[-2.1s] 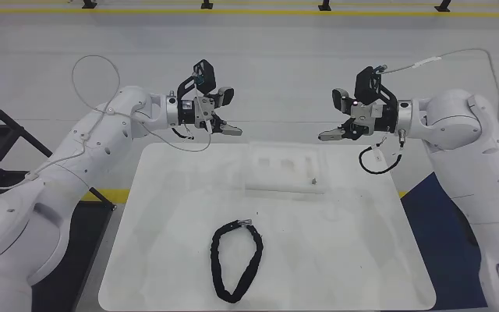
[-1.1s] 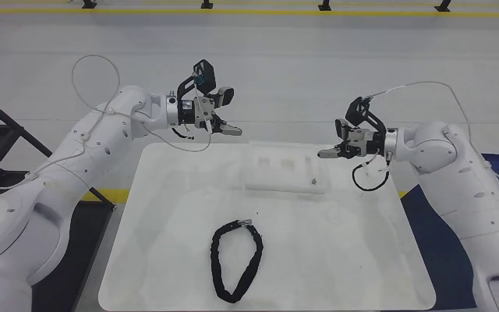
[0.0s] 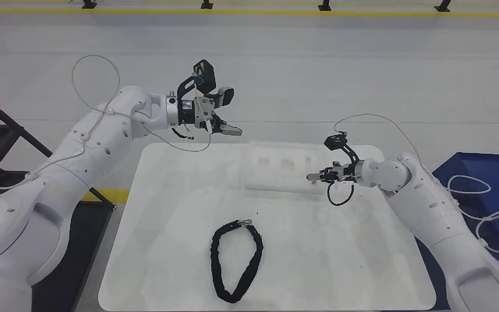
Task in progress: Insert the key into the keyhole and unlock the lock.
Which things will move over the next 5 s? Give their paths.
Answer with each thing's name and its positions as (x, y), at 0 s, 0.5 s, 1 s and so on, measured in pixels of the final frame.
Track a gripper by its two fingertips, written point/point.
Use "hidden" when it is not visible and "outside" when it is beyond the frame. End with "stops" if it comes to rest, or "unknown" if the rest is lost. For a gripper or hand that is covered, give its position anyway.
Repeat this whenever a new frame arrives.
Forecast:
small metal key: (314, 181) hidden hidden hidden hidden hidden hidden (310, 173) (304, 165) (300, 162) (301, 163)
robot's right gripper: (306, 178)/(330, 169) (298, 181)/(327, 174) (297, 181)/(326, 175) (294, 185)/(326, 175) (300, 184)/(317, 179) (306, 182)/(315, 180) (310, 183)/(311, 183) (313, 174)/(313, 174) (302, 165)/(302, 165) (296, 159)/(297, 158) (300, 161)/(300, 161)

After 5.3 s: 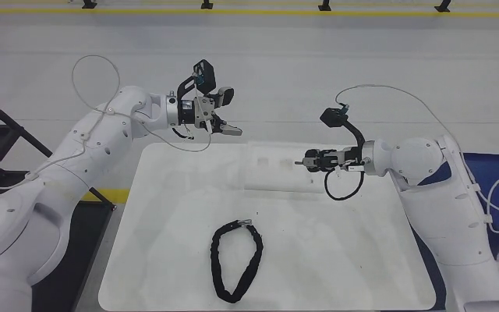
small metal key: (301, 163) (301, 163) (301, 163) (301, 163) (301, 163) (301, 163) (301, 163) (301, 163) (301, 163) (300, 166) (298, 178)
black chain lock: (236, 260) (236, 260) (236, 260) (236, 260) (236, 260) (236, 260) (236, 260) (236, 260) (236, 259) (239, 253) (252, 229)
robot's left gripper: (233, 93)/(242, 134) (231, 114)/(240, 152) (229, 150)/(235, 185) (232, 173)/(234, 213) (236, 185)/(235, 228) (237, 186)/(235, 228) (242, 200)/(239, 244) (244, 204)/(238, 247) (246, 215)/(243, 237) (252, 216)/(251, 217) (263, 194)/(263, 196)
robot's right gripper: (302, 162)/(302, 162) (302, 162)/(302, 162) (302, 162)/(302, 162) (302, 162)/(302, 162) (302, 162)/(302, 162) (302, 162)/(302, 162) (302, 162)/(302, 162) (302, 162)/(302, 162) (302, 162)/(302, 162) (302, 162)/(302, 162) (298, 179)/(298, 178)

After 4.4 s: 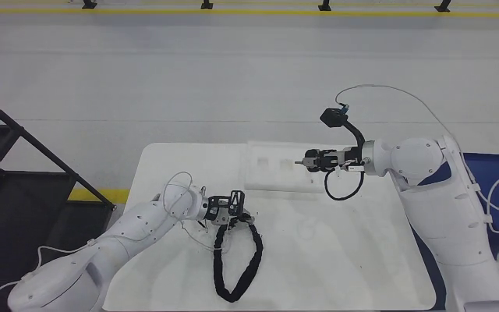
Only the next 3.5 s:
small metal key: (301, 163) (297, 175) (302, 186) (306, 192) stops
black chain lock: (237, 258) (248, 232) (266, 220) (276, 208) (276, 206) (277, 206) stops
robot's left gripper: (249, 219)/(249, 221) (260, 197)/(260, 198) (279, 190)/(279, 192) (284, 185)/(284, 187) (284, 185)/(284, 187) (284, 185)/(284, 187) (284, 185)/(284, 187) (288, 188)/(287, 189)
robot's right gripper: (302, 162)/(302, 162) (298, 175)/(298, 175) (304, 186)/(304, 186) (306, 191)/(307, 191) stops

